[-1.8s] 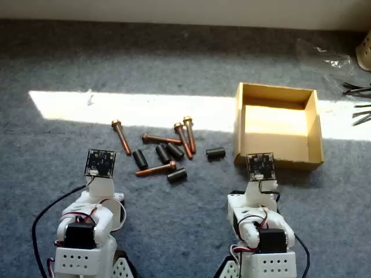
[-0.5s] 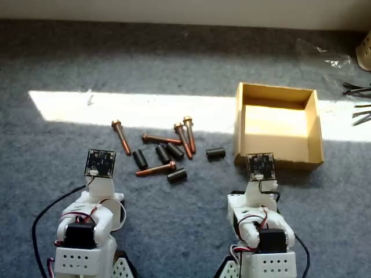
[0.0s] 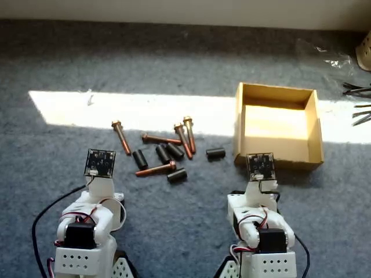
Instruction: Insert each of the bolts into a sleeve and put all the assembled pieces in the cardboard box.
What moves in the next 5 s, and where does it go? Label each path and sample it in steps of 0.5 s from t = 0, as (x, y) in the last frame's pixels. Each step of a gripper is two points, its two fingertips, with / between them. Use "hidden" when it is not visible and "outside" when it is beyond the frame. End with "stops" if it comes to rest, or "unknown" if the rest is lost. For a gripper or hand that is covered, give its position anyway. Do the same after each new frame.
left gripper: (104, 200)/(109, 201) (104, 198)/(109, 199) (97, 181)/(102, 182) (67, 159)/(72, 160) (80, 154)/(85, 156) (92, 150)/(97, 151) (99, 147)/(104, 149) (105, 145)/(110, 147) (111, 143)/(116, 145) (114, 147)/(120, 148) (112, 152)/(117, 154)
right gripper: (249, 200)/(254, 199) (249, 197)/(254, 197) (247, 197)/(252, 195) (249, 196)/(254, 193) (256, 180)/(261, 177) (263, 164)/(268, 161) (255, 154)/(261, 152) (244, 146)/(249, 144) (232, 138)/(238, 136) (226, 141)/(234, 137) (222, 151)/(232, 141)

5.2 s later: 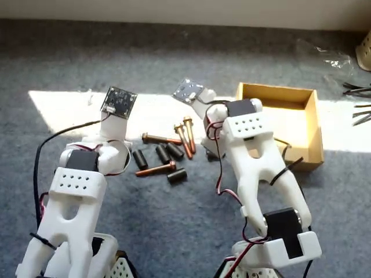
left gripper: (110, 155)/(115, 156) (110, 155)/(115, 156) (109, 155)/(114, 156) (108, 155)/(113, 156) (108, 155)/(113, 156) (107, 155)/(112, 156) (107, 155)/(112, 156) (107, 155)/(112, 156) (110, 156)/(115, 158) (113, 157)/(118, 159) (117, 158)/(121, 161)
right gripper: (221, 155)/(232, 142) (218, 162)/(221, 142) (218, 165)/(217, 143) (218, 164)/(216, 145) (218, 162)/(216, 147) (217, 161)/(217, 149) (216, 163)/(220, 151) (216, 164)/(223, 154) (212, 163)/(221, 153) (209, 161)/(219, 153) (205, 159)/(217, 152)

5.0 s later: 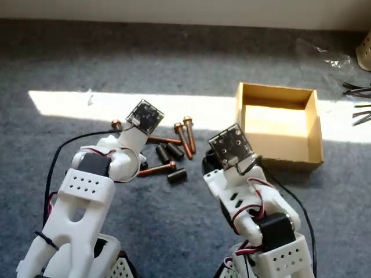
black sleeve: (212, 158) (214, 164) stops
black sleeve: (177, 175) (177, 175) (177, 175) (177, 176) (177, 176) (185, 186) (190, 192) stops
left gripper: (117, 158)/(121, 161) (137, 158)/(142, 164) (153, 157)/(158, 167) (158, 157)/(164, 172) (159, 158)/(165, 173) (162, 164)/(170, 181) (163, 164)/(171, 183) (162, 159)/(169, 178) (161, 157)/(167, 175) (155, 159)/(161, 175) (155, 162)/(161, 176)
right gripper: (205, 159)/(217, 152) (208, 165)/(221, 159) (210, 167)/(223, 162) stops

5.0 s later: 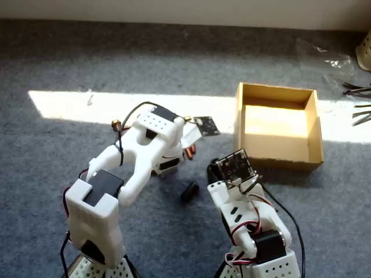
black sleeve: (216, 167) (216, 167) (216, 170) (216, 170) (214, 171) (212, 171) (200, 167) (190, 159) (178, 160) (170, 165) (179, 160)
copper bolt: (157, 169) (157, 169) hidden hidden hidden hidden hidden (151, 107) (139, 107) (135, 116) (156, 129)
left gripper: (155, 162)/(161, 176) (155, 162)/(161, 176) (159, 163)/(163, 174) (163, 163)/(165, 170) (159, 153)/(162, 159) (155, 142)/(159, 148) (154, 121)/(160, 125) (146, 103)/(157, 106) (132, 97)/(147, 101) (129, 110)/(144, 108) (149, 123)/(165, 122)
right gripper: (209, 167)/(223, 162) (209, 167)/(223, 162) (209, 170)/(222, 164) (209, 170)/(222, 164) (207, 171)/(220, 165) (205, 171)/(217, 165) (193, 169)/(206, 161) (181, 160)/(196, 151) (169, 160)/(184, 152) (162, 164)/(176, 157) (169, 160)/(184, 152)

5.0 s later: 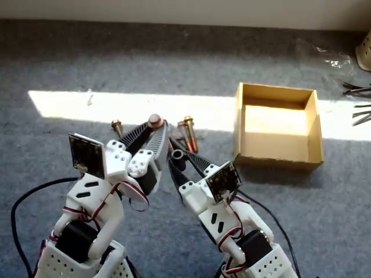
black sleeve: (179, 160) (179, 161) (179, 162) (178, 162) (177, 161) (176, 161) (175, 160) (175, 159) (195, 160) (215, 162) (233, 145)
copper bolt: (156, 129) (160, 133) (164, 137) (166, 139) (167, 140) (169, 142) (172, 149) (174, 158) (194, 159) (214, 160) (233, 145)
left gripper: (149, 123)/(165, 122) (153, 126)/(169, 126) (157, 129)/(172, 130) (159, 131)/(174, 132) (160, 133)/(175, 134) (161, 134)/(177, 135) (165, 134)/(187, 140) (168, 134)/(199, 145) (149, 128)/(176, 134) (130, 123)/(154, 123) (127, 132)/(132, 132)
right gripper: (169, 160)/(184, 152) (170, 165)/(182, 152) (171, 169)/(181, 152) (170, 168)/(181, 152) (170, 166)/(182, 153) (169, 163)/(182, 153) (168, 162)/(182, 153) (168, 162)/(182, 152) (187, 160)/(202, 153) (207, 159)/(222, 153) (225, 142)/(240, 138)

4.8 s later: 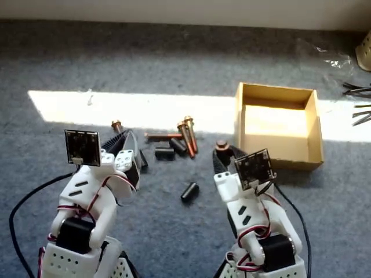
black sleeve: (223, 156) (249, 129) hidden hidden hidden hidden (245, 133) hidden hidden (245, 133) (245, 133)
copper bolt: (223, 155) (249, 129) (251, 122) (252, 131) (252, 138) (248, 138) (245, 138) hidden hidden (244, 138) (244, 138)
left gripper: (127, 130)/(132, 130) (128, 136)/(132, 136) (128, 139)/(132, 139) (128, 139)/(132, 139) (128, 139)/(132, 139) (128, 140)/(132, 140) (129, 141)/(133, 141) (118, 139)/(123, 139) (106, 137)/(110, 136) (91, 137)/(95, 136) (75, 137)/(79, 136)
right gripper: (214, 152)/(230, 147) (240, 129)/(256, 126) (248, 123)/(261, 122) (250, 127)/(264, 126) (253, 129)/(267, 128) (257, 122)/(273, 121) (262, 114)/(279, 114) (253, 123)/(268, 121) (240, 135)/(251, 132) (221, 152)/(231, 146) (203, 165)/(212, 158)

